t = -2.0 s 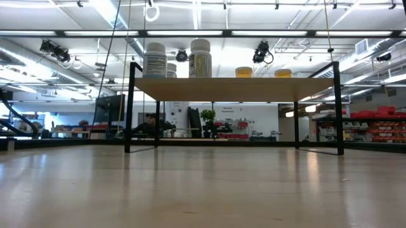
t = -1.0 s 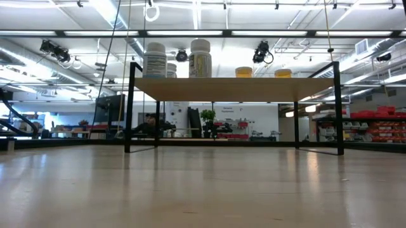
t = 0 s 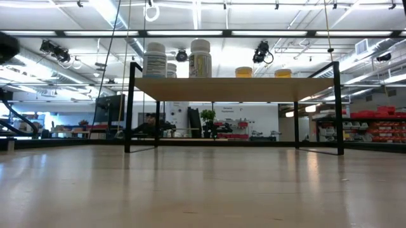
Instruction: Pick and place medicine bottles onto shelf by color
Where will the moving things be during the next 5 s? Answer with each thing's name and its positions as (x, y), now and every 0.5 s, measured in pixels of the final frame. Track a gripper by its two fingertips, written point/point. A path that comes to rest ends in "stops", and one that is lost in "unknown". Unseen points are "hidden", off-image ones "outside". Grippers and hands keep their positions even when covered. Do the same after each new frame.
orange pill bottle: hidden (28, 22) hidden hidden hidden hidden hidden hidden hidden hidden (221, 14)
robot's left gripper: outside (44, 17)/outside outside outside outside outside outside outside outside outside outside
robot's right gripper: outside outside outside outside outside outside outside outside outside outside (211, 8)/(229, 15)

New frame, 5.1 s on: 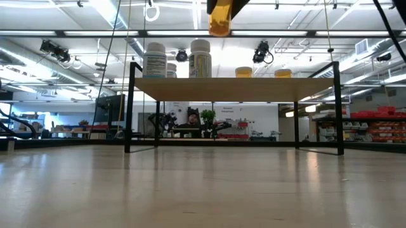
orange pill bottle: (221, 14) (225, 8) (242, 3) (250, 2) (252, 2) (256, 2) (261, 5) (267, 18) (262, 33) (251, 49) (253, 59)
robot's right gripper: (210, 14)/(229, 20) (214, 15)/(229, 21) outside outside/(250, 6) outside/(243, 7) (250, 7)/(246, 17) outside/(259, 9) (284, 20)/(282, 30) (261, 33)/(260, 42) (245, 43)/(246, 50) (252, 62)/(255, 69)

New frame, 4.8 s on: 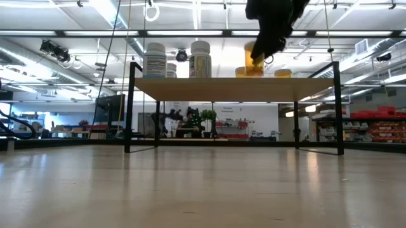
orange pill bottle: (254, 59) (251, 59) (248, 60) (247, 60) (249, 67) stops
robot's right gripper: (251, 58)/(252, 64) (245, 57)/(248, 63) (246, 61)/(248, 67) (245, 61)/(247, 66) (244, 60)/(248, 67) (240, 58)/(245, 66) (235, 39)/(242, 50) (259, 24)/(268, 41) (343, 15)/(340, 36) outside/(405, 66) outside

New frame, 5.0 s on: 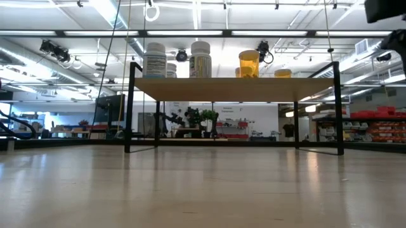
robot's right gripper: outside outside outside outside outside outside outside outside outside outside (347, 35)/(354, 53)

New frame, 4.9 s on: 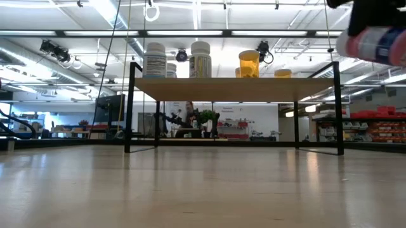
pink medicine bottle: (376, 46) (345, 44) (315, 43) (303, 50) (302, 61) (303, 62) (299, 63) stops
robot's right gripper: (354, 39)/(360, 57) (313, 32)/(318, 46) (297, 32)/(305, 37) (291, 37)/(300, 38) (295, 54)/(306, 54) (296, 56)/(307, 56) (292, 59)/(304, 60) (289, 61)/(302, 63) (289, 61)/(302, 64) (288, 61)/(304, 65) (292, 62)/(309, 67)

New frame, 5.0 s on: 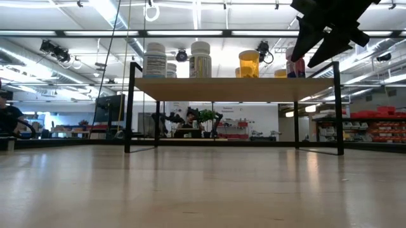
robot's left gripper: outside outside outside outside outside outside outside outside outside (102, 20)/(102, 20) (106, 51)/(106, 51)
robot's right gripper: (292, 62)/(309, 67) (289, 42)/(305, 51) (289, 14)/(304, 31) outside/(289, 6) outside outside outside (322, 8)/(322, 8) (325, 26)/(325, 26) (332, 38)/(332, 38) (336, 43)/(336, 43)

